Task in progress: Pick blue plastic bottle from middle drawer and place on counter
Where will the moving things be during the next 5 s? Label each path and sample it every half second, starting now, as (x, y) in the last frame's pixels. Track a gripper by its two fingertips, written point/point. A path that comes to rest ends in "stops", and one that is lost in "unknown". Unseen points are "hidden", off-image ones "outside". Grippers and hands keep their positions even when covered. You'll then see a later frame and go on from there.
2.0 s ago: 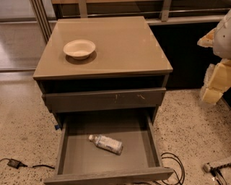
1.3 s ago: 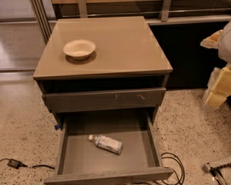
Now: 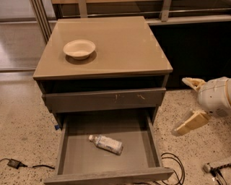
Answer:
robot gripper: (182, 79)/(173, 133) (178, 83)/(170, 139) (175, 87)/(167, 144) (169, 91)/(162, 148) (160, 96)/(152, 148) (149, 103)/(143, 147) (145, 107)/(139, 148) (138, 110)/(132, 150) (129, 114)/(122, 151) (127, 118)/(119, 153) (122, 121)/(115, 154)

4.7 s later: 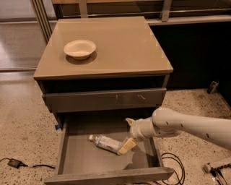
clear plastic bottle with blue label: (106, 144) (106, 144) (106, 144) (106, 144) (106, 144) (106, 144) (106, 144) (106, 144) (106, 143) (105, 143) (104, 140)
robot gripper: (126, 119)/(118, 154) (121, 121)/(114, 155) (117, 124)/(111, 155) (115, 126)/(108, 156) (114, 127)/(106, 157) (114, 128)/(105, 158) (115, 129)/(106, 158) (112, 133)/(105, 155) (111, 135)/(106, 151) (110, 135)/(105, 151) (109, 132)/(105, 147)

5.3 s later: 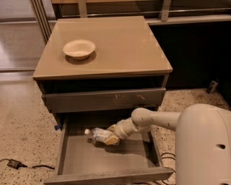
clear plastic bottle with blue label: (103, 136) (104, 132) (105, 130) (112, 123) (118, 116) (119, 114) (122, 103) (125, 89) (127, 79) (127, 67) (126, 51)
robot gripper: (107, 129)/(104, 143) (108, 125)/(105, 139) (109, 122)/(106, 137) (115, 115)/(113, 131) (122, 108)/(119, 125) (123, 106)/(121, 122) (125, 94)/(123, 112) (130, 79)/(127, 100) (132, 68)/(129, 91) (131, 56)/(129, 78) (131, 41)/(129, 60)

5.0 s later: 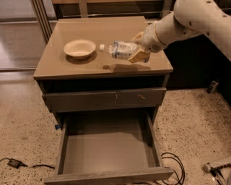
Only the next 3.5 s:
clear plastic bottle with blue label: (126, 51) (129, 48) (130, 47) (128, 50) (126, 53) stops
robot gripper: (131, 41)/(129, 60) (134, 38)/(131, 57) (136, 38)/(132, 56) (134, 42)/(129, 58) (132, 46)/(126, 59) stops

